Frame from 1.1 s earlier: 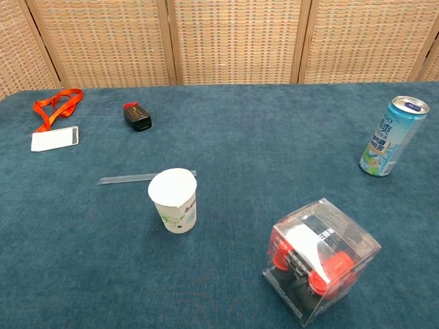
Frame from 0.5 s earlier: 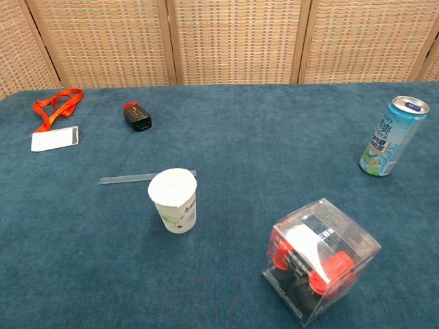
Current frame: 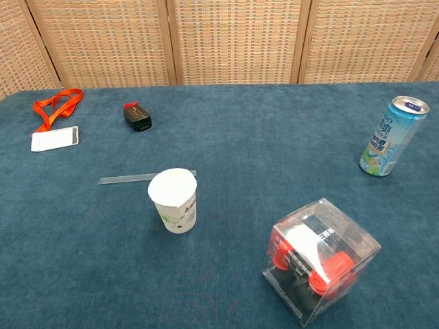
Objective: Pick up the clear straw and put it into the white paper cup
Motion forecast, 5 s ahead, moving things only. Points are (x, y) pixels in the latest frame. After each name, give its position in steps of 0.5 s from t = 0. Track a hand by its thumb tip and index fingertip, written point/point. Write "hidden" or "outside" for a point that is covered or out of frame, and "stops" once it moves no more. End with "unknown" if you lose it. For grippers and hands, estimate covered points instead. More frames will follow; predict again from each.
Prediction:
clear plastic straw: (147, 178) (147, 178) (147, 178) (147, 178) (147, 178) (147, 178) (147, 178) (145, 176) (138, 164) (145, 124) (185, 102)
five-fingered robot hand: outside (30, 152)/(44, 127) (81, 159)/(89, 146) (107, 168)/(110, 159) (120, 176)/(124, 168) (126, 177)/(130, 171) (129, 179)/(132, 174) (127, 180)/(131, 175) (119, 167)/(122, 164) (126, 138)/(129, 133) (172, 131)/(176, 125)

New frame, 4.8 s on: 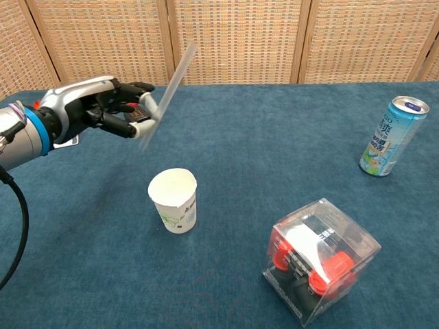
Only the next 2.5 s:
clear plastic straw: (169, 95) (211, 111) (189, 127) (192, 157) (191, 168) (189, 168)
five-fingered robot hand: (154, 123)/(158, 117) (199, 143)/(204, 138) (180, 158)/(184, 153) (176, 174)/(186, 142) (152, 169)/(164, 120) outside

